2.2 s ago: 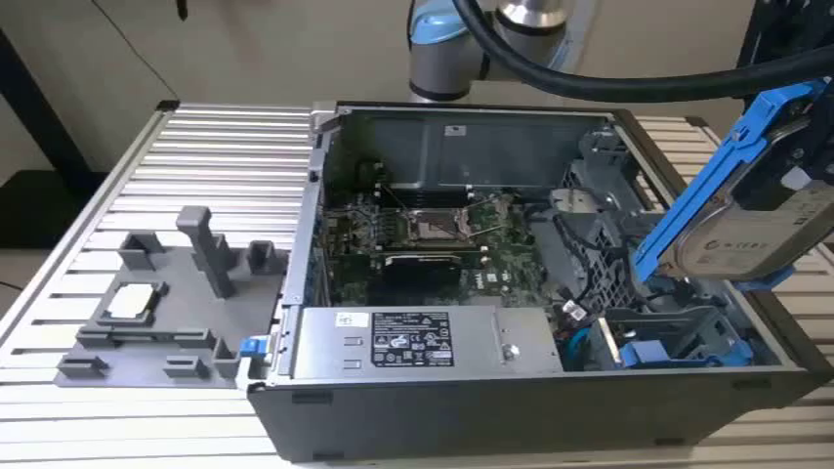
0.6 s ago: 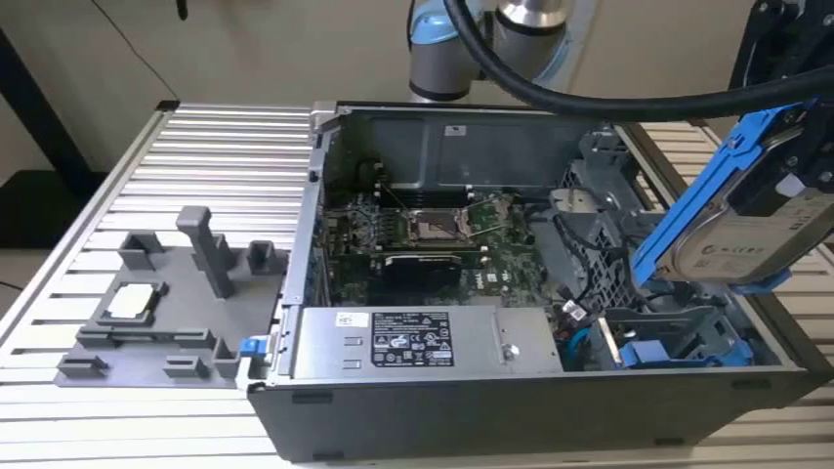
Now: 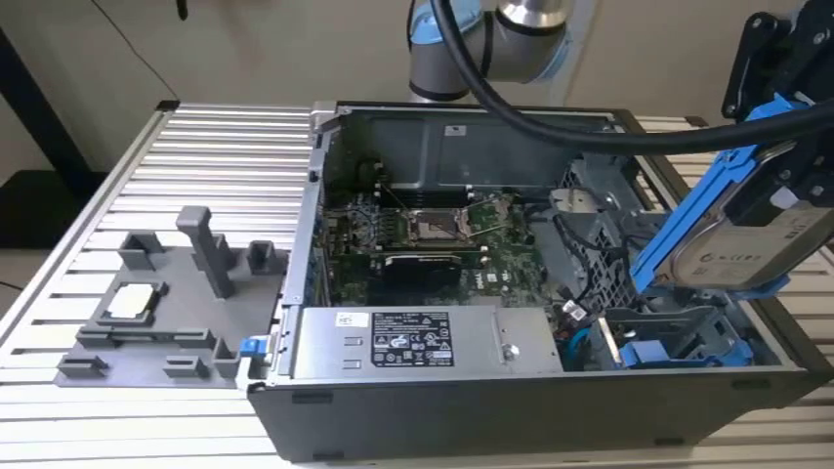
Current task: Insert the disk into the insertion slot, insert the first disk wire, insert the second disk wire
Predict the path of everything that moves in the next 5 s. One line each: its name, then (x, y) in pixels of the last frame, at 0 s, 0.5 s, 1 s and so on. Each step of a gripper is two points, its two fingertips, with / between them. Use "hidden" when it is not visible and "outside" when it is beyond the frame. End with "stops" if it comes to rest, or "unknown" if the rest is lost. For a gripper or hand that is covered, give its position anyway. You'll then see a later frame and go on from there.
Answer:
hard disk in blue caddy: (757, 212) (751, 221) (744, 230) (736, 240) (730, 248) (724, 256) (718, 264) (714, 268) (711, 272) (707, 277) (702, 283)
gripper: (725, 194)/(746, 218) (722, 204)/(742, 229) (715, 214)/(735, 238) (710, 223)/(729, 247) (705, 231)/(723, 255) (701, 238)/(718, 262) (696, 246)/(713, 270) (693, 250)/(709, 274) (688, 254)/(705, 278) (684, 259)/(700, 283) (681, 265)/(696, 288)

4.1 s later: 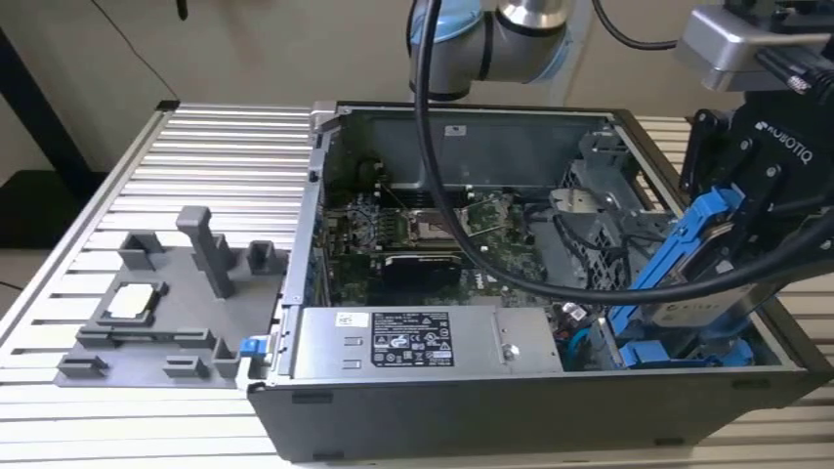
hard disk in blue caddy: (710, 272) (706, 278) (702, 284) (697, 290) (693, 296) (689, 301) (686, 305) stops
gripper: (688, 255)/(704, 279) (683, 261)/(699, 285) (681, 265)/(696, 289) (677, 271)/(692, 294) (672, 278)/(686, 301) (667, 285)/(681, 308) (663, 289)/(677, 312) (663, 289)/(677, 312) (661, 284)/(680, 317) stops

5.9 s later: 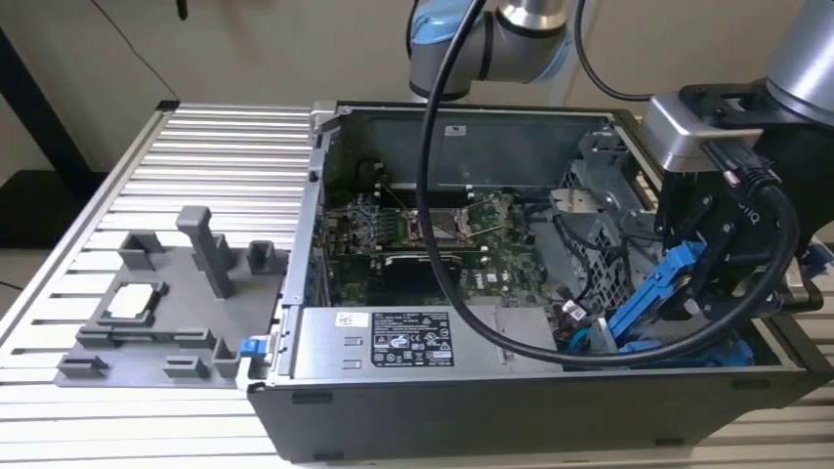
hard disk in blue caddy: (684, 309) (682, 308) (677, 312) (664, 333) (650, 354) stops
gripper: (663, 288)/(678, 313) (663, 289)/(677, 312) (659, 283)/(672, 306) (658, 281)/(671, 305) (659, 273)/(676, 304) (669, 260)/(687, 292) (680, 256)/(700, 288) (693, 252)/(713, 283) (688, 249)/(709, 280) (690, 246)/(712, 277) (697, 243)/(719, 273)

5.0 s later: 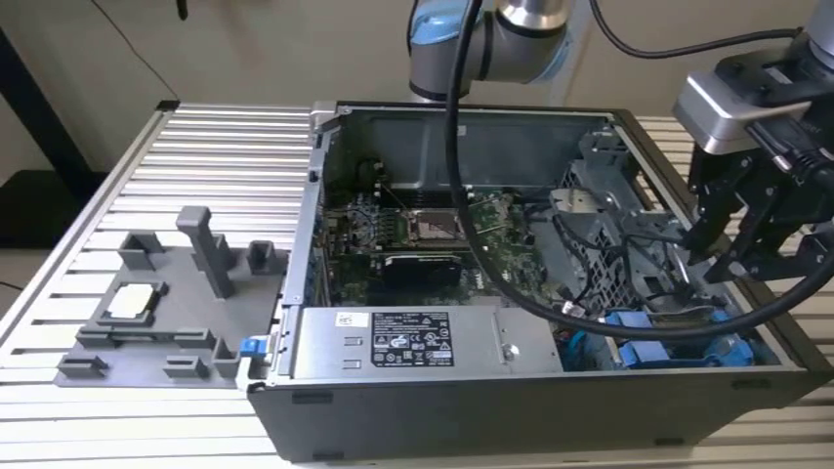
gripper: (697, 243)/(719, 273) (700, 240)/(722, 270) (699, 239)/(721, 269) (699, 238)/(722, 268) (698, 238)/(720, 268) (697, 239)/(720, 269) (700, 243)/(716, 264) (704, 249)/(711, 258) (704, 249)/(711, 258) (705, 252)/(712, 261) (709, 257)/(716, 266)

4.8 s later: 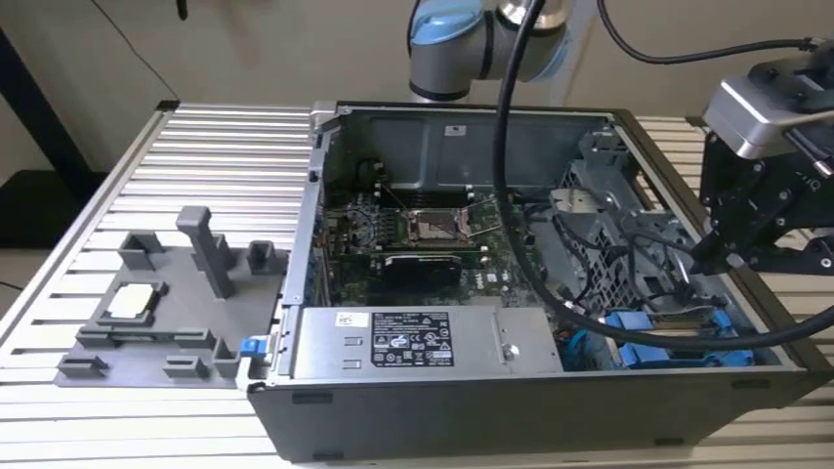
gripper: (706, 255)/(713, 264) (711, 259)/(718, 268) (710, 263)/(717, 272) (708, 267)/(714, 276) (705, 270)/(711, 279) (704, 271)/(710, 280) (704, 274)/(709, 283) (703, 281)/(708, 290) (702, 286)/(707, 295) (701, 290)/(705, 299) (700, 295)/(705, 304)

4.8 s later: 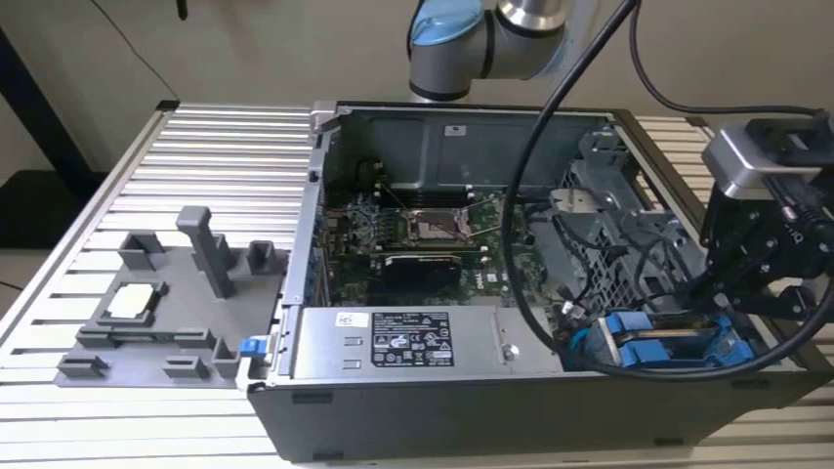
gripper: (701, 293)/(705, 302) (700, 297)/(704, 306) (698, 300)/(703, 309) (697, 301)/(702, 310) (697, 302)/(702, 311) (697, 302)/(702, 312) (694, 306)/(698, 316) (693, 307)/(698, 316) (692, 302)/(701, 319) (703, 290)/(712, 307) (717, 274)/(727, 292)

